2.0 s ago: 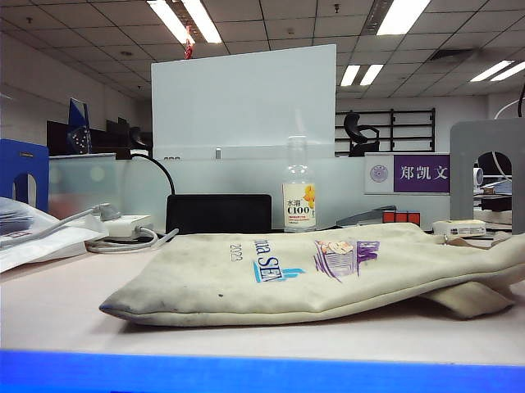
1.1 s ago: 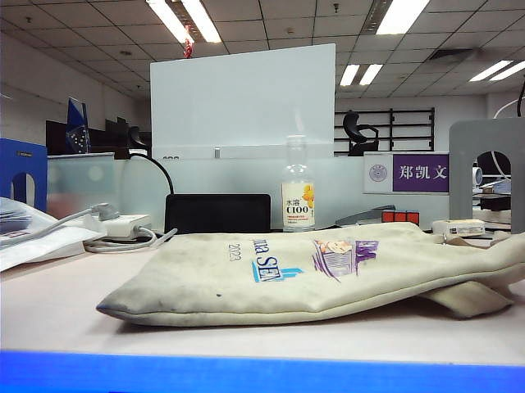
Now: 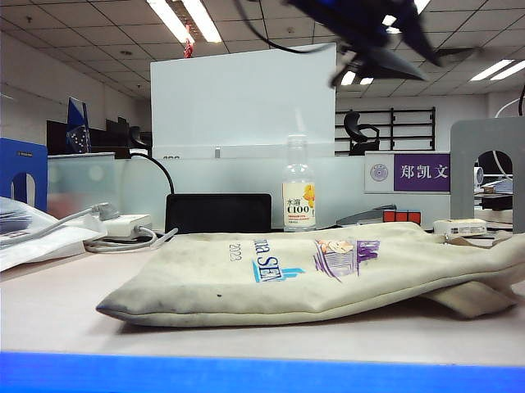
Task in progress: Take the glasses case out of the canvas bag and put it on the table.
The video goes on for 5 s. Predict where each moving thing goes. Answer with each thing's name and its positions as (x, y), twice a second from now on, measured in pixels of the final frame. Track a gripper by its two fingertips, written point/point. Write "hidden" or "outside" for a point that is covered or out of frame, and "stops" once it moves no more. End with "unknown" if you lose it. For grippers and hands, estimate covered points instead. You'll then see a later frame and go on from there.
cream canvas bag: (322, 274) (322, 274) (322, 274) (322, 274) (322, 274) (330, 263) (348, 234) (341, 235) (343, 213) (354, 221) (359, 235)
left gripper: (428, 79)/(441, 66) (471, 131)/(488, 117) (489, 183)/(511, 168) (491, 236)/(519, 221) (510, 248)/(523, 237) (506, 182)/(508, 178) (454, 42)/(459, 37) (401, 70)/(407, 66) outside outside outside

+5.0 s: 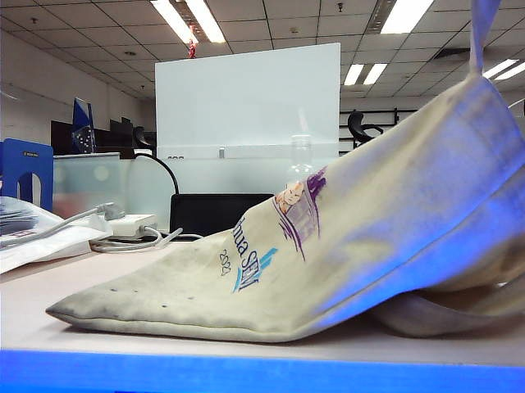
cream canvas bag: (359, 236) (356, 251) (345, 269) (348, 269) (346, 269) (345, 270) (345, 273) (346, 271) (355, 251) (352, 221) (348, 225)
left gripper: outside outside (484, 42)/(521, 13) (354, 141)/(409, 101) (348, 201)/(409, 176) (367, 238)/(423, 220) (404, 228)/(445, 212) (415, 115)/(427, 109) outside outside outside

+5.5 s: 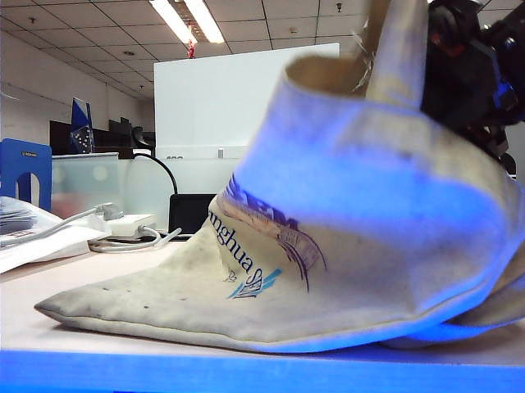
cream canvas bag: (343, 229) (338, 251) (329, 274) (326, 280) (326, 280) (326, 280) (325, 283) stops
left gripper: outside outside outside outside outside (523, 314)/(523, 261) (497, 390)/(523, 313) (480, 169)/(523, 104) (495, 232)/(523, 157) (460, 391)/(523, 337) (434, 391)/(488, 365)
right gripper: (377, 160)/(414, 172) (361, 205)/(398, 216) (345, 241)/(382, 249) (339, 248)/(376, 256) (340, 250)/(377, 258) (343, 254)/(380, 262) (346, 262)/(383, 270) (345, 262)/(382, 270) (346, 263)/(382, 271) (350, 267)/(387, 275) (355, 269)/(392, 277)

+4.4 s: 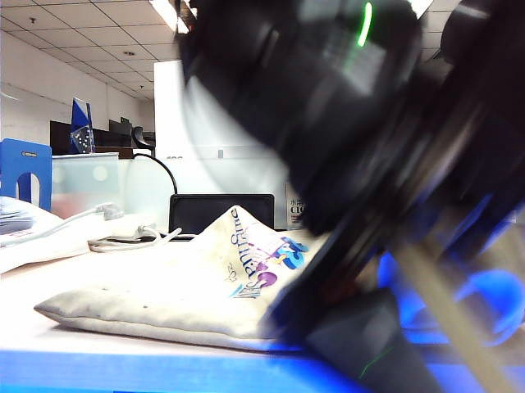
cream canvas bag: (323, 287) (323, 287) (323, 286) (318, 281) (300, 250) (262, 236) (220, 230) (204, 237) (204, 248) (201, 263) (200, 259)
blue cartoon glasses case: hidden hidden hidden hidden hidden hidden hidden hidden (261, 221) (389, 173) (439, 245)
left gripper: (463, 391)/(523, 336) (445, 391)/(507, 352) (410, 391)/(447, 391) outside outside outside outside outside outside (114, 125)/(121, 124) (149, 95)/(156, 93)
right gripper: (349, 266)/(386, 274) (354, 269)/(391, 277) (357, 269)/(394, 277) (359, 269)/(393, 277) (325, 267)/(360, 277) (282, 266)/(316, 278) (242, 268)/(271, 278) (226, 257)/(244, 265) (249, 206)/(267, 214) (386, 153)/(404, 160) (427, 202)/(481, 202)

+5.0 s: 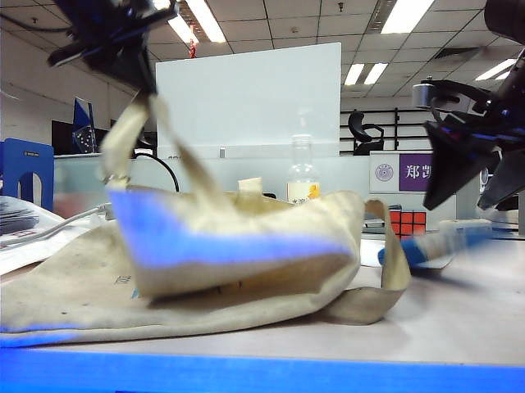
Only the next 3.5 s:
cream canvas bag: (201, 262) (189, 202) (206, 230) (204, 239) (202, 244) stops
blue cartoon glasses case: (437, 244) (469, 266) (476, 273) (467, 272) (461, 271) stops
left gripper: (149, 95)/(156, 93) outside (125, 19)/(134, 13) outside outside outside outside outside
right gripper: (427, 209)/(481, 209) (429, 44)/(484, 54) outside outside outside outside outside outside

